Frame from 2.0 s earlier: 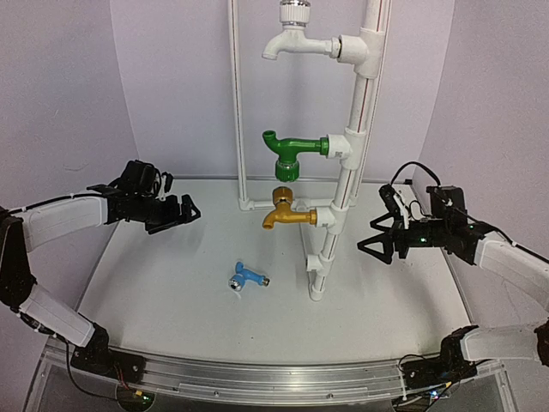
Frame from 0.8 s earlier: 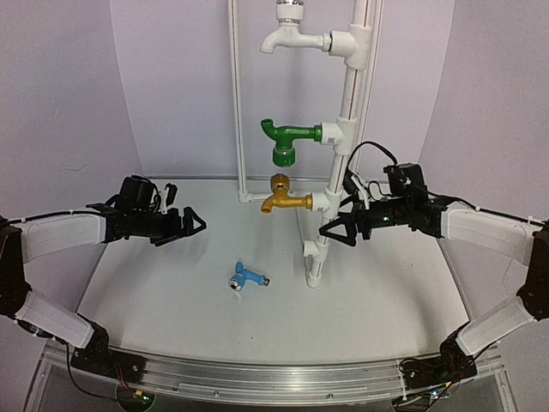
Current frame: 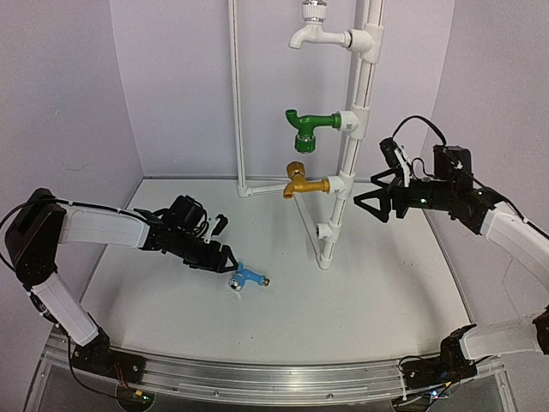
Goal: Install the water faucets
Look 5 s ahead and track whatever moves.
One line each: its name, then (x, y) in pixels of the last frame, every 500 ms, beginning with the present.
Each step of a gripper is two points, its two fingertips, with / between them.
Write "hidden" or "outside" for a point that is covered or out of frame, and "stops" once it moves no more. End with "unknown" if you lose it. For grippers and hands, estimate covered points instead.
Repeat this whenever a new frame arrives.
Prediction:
blue faucet: (246, 277) (248, 273) (254, 259) (264, 251) (285, 249) (287, 244) (294, 254) (301, 266) (304, 272) stops
left gripper: (223, 271)/(238, 267) (238, 282)/(246, 275) (247, 272)/(248, 265) (260, 267)/(255, 261) (286, 266)/(274, 260) (289, 261)/(276, 256) (286, 272)/(272, 258) (283, 285)/(268, 260) (287, 292)/(275, 264) (301, 276)/(287, 253) (305, 285)/(295, 263)
right gripper: (353, 200)/(371, 179) (356, 233)/(367, 209) (334, 253)/(340, 229) (311, 269)/(313, 245) (305, 267)/(307, 245) (304, 264)/(308, 249) (311, 270)/(314, 255) (320, 278)/(320, 263) (325, 282)/(323, 267) (322, 284)/(320, 268) (321, 286)/(319, 270)

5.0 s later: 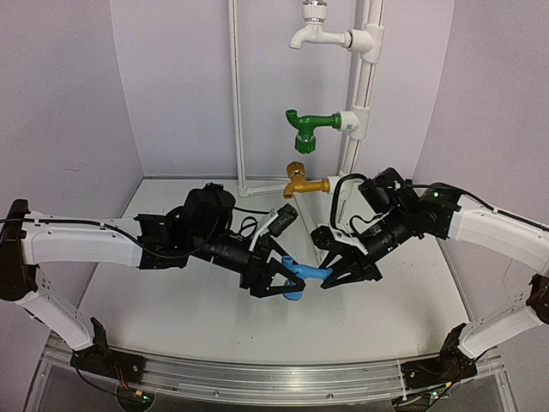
blue faucet: (302, 276) (301, 279) (301, 279) (300, 278) (288, 267) (276, 256) (271, 246) (275, 245) (279, 239) (285, 237) (290, 234)
left gripper: (305, 286)/(294, 263) (306, 282)/(302, 269) (306, 285)/(299, 270) (306, 282)/(300, 267) (293, 271)/(287, 259) (281, 260)/(274, 250) (276, 251)/(269, 242) (280, 249)/(274, 239) (284, 242)/(279, 233) (290, 243)/(285, 233) (292, 238)/(288, 229)
right gripper: (321, 286)/(319, 270) (319, 288)/(317, 272) (319, 288)/(317, 272) (322, 285)/(320, 268) (335, 255)/(337, 238) (347, 226)/(355, 207) (334, 210)/(347, 191) (328, 197)/(341, 183) (328, 197)/(337, 188) (335, 195)/(343, 187) (336, 194)/(346, 185)

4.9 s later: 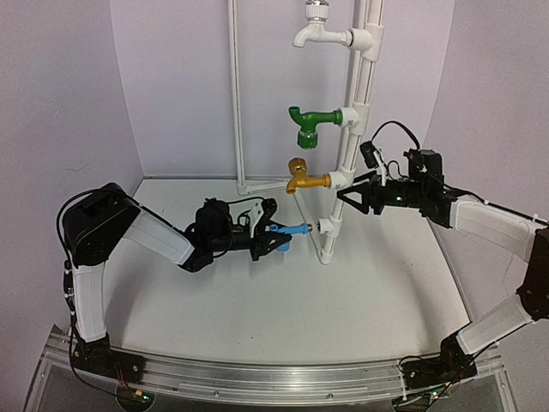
blue faucet: (289, 233) (293, 234) (297, 230) (301, 227) (303, 227) stops
left gripper: (292, 238)/(287, 228) (295, 239)/(291, 230) (300, 234)/(295, 224) (304, 231)/(300, 221) (305, 231)/(302, 222) (308, 231)/(303, 222) stops

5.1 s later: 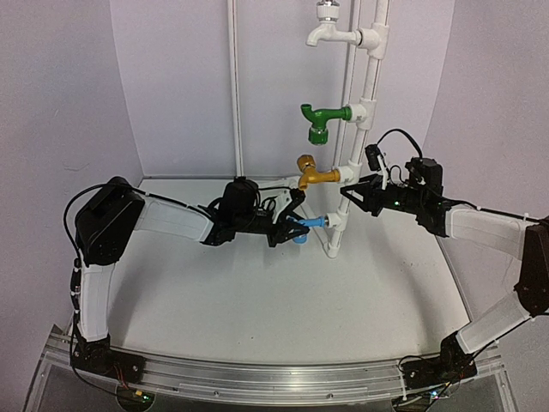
left gripper: (310, 230)/(306, 221) (310, 230)/(307, 221) (310, 229)/(311, 217) (309, 232)/(312, 218) (313, 244)/(318, 226) (301, 265)/(308, 243) (276, 243)/(274, 208) (258, 220)/(256, 213) (270, 224)/(272, 209) (284, 226)/(286, 212) (291, 226)/(296, 214)

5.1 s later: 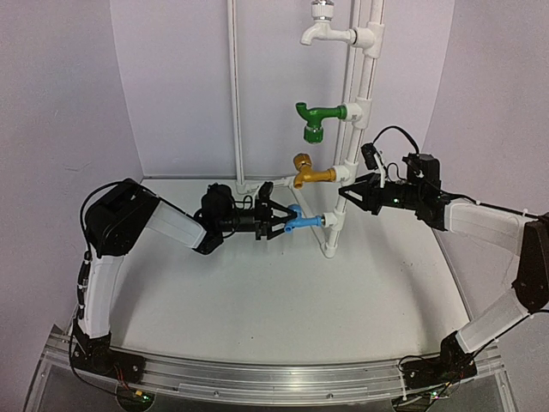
left gripper: (292, 227)/(297, 215) (296, 221)/(298, 218) (299, 223)/(299, 218) (302, 226)/(299, 217) (301, 230)/(303, 219) (291, 240)/(291, 216) (264, 260)/(263, 230) (243, 229)/(259, 220) (245, 231)/(261, 216) (272, 235)/(283, 219) (287, 229)/(295, 210)

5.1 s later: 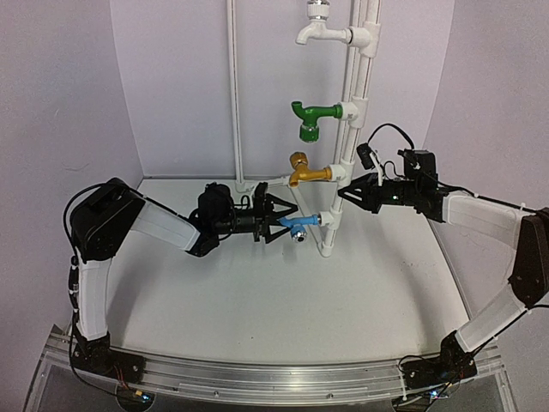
left gripper: (290, 228)/(298, 208) (295, 227)/(300, 218) (296, 227)/(299, 221) (293, 227)/(297, 218) (290, 227)/(294, 215) (283, 240)/(287, 220) (268, 249)/(278, 226) (261, 236)/(276, 221) (269, 237)/(279, 217) (284, 237)/(288, 211) (293, 233)/(294, 209)

